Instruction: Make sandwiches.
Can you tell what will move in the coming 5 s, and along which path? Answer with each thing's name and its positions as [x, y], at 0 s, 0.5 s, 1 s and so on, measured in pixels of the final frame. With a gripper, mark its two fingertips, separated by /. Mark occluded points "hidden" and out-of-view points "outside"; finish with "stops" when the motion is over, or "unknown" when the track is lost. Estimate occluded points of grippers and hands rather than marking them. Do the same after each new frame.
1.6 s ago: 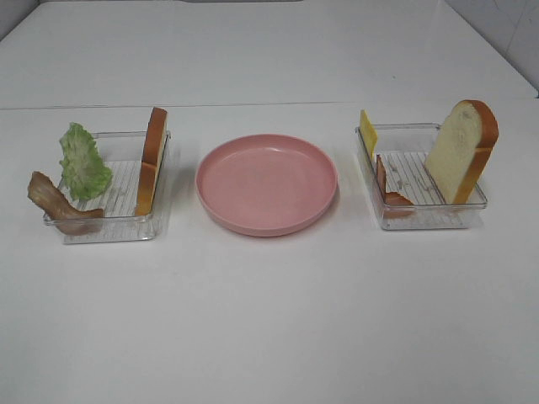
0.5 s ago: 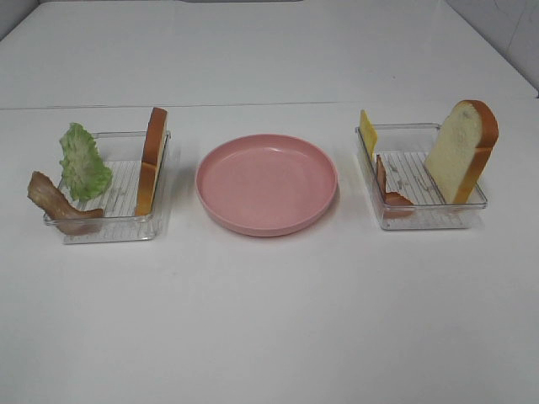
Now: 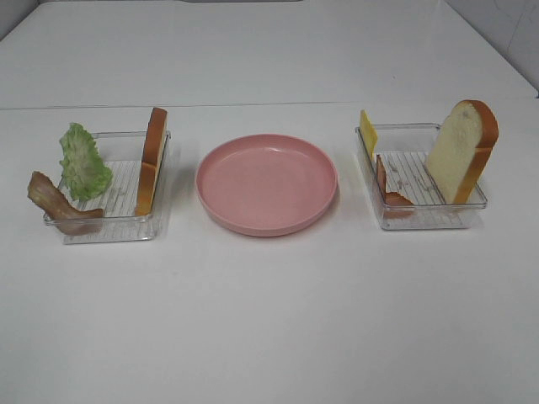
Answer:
white bread slice: [152, 162] [152, 162] [152, 162] [152, 162] [152, 162] [152, 162] [152, 162] [152, 162] [151, 162] [147, 164] [143, 136]
left gripper: outside outside outside outside outside [29, 107]/[105, 105] [111, 104]/[178, 107] [112, 129]/[176, 134] [125, 142]/[176, 147] [135, 141]/[158, 144] [130, 110]/[149, 114]

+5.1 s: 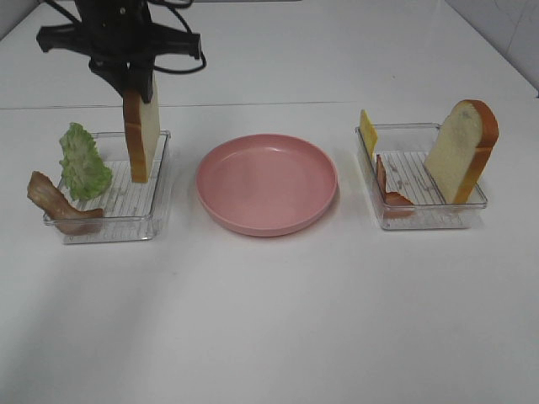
white bread slice: [141, 125] [171, 73] [255, 132] [278, 155] [277, 164] [275, 172] [264, 171] [261, 181] stops
left gripper: [127, 98]/[147, 102] [142, 45]/[164, 44] [226, 113]/[243, 105] [248, 140]/[263, 131] [241, 157]/[271, 138] [232, 171]/[278, 144] [219, 160]/[271, 146] [201, 127]/[256, 124] [149, 47]/[210, 50] [75, 31]/[141, 35] [28, 73]/[96, 75]

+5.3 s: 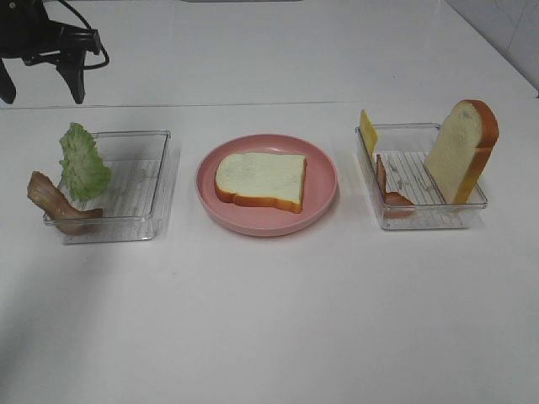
green lettuce leaf: [84, 163] [84, 163] [84, 164] [84, 165] [115, 127] [148, 87] [193, 50] [275, 101] [283, 147] [275, 156] [260, 165]
left gripper: [10, 104]/[79, 104] [31, 158]/[94, 160] [47, 160]/[93, 161] [64, 158]/[91, 158] [97, 119]/[118, 119] [132, 79]/[146, 77] [179, 43]/[187, 40] [267, 94]/[274, 90] [276, 140]/[283, 136] [259, 153]/[276, 145] [232, 172]/[278, 149]

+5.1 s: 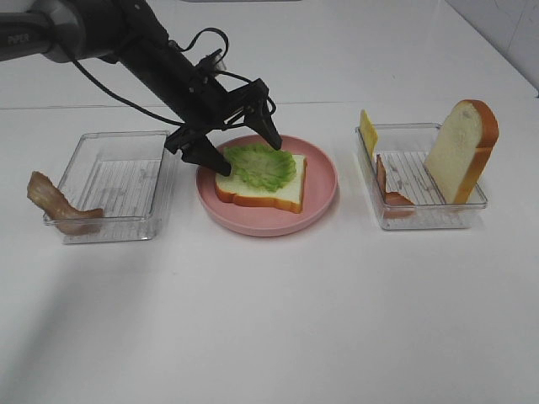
left gripper: [228, 174]/[279, 149] [188, 139]/[245, 126] [121, 65]/[183, 57] [30, 36]/[85, 31] [0, 66]/[54, 60] [0, 123]/[56, 117] [0, 181]/[58, 173] [7, 195]/[70, 187] [21, 197]/[75, 189] [30, 200]/[71, 193] [53, 193]/[63, 192]

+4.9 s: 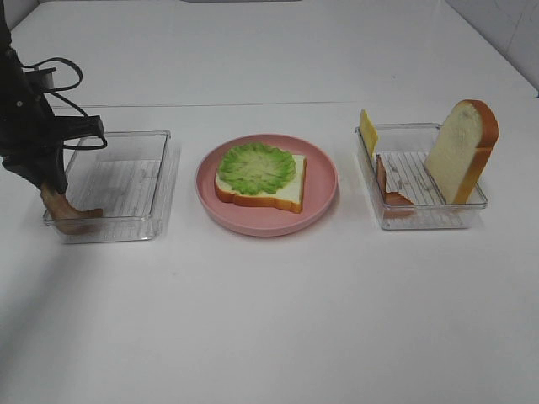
brown bacon strip: [66, 209] [70, 208] [118, 146] [178, 127] [243, 139] [292, 151] [274, 158] [268, 168] stops
left gripper: [52, 194]/[62, 193] [56, 193]/[65, 191] [108, 130]/[116, 127] [169, 111]/[177, 106] [234, 124]/[241, 118] [280, 136]/[287, 129] [255, 149]/[263, 141] [228, 155]/[253, 123] [181, 140]/[206, 109] [77, 86]/[122, 69] outside

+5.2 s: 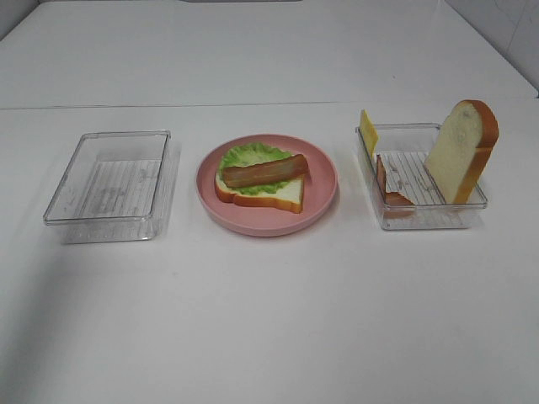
right gripper: outside outside outside outside outside outside [495, 139]/[533, 148] [445, 151]/[487, 156] [394, 162]/[442, 164] [354, 174]/[403, 172] [355, 185]/[390, 184]

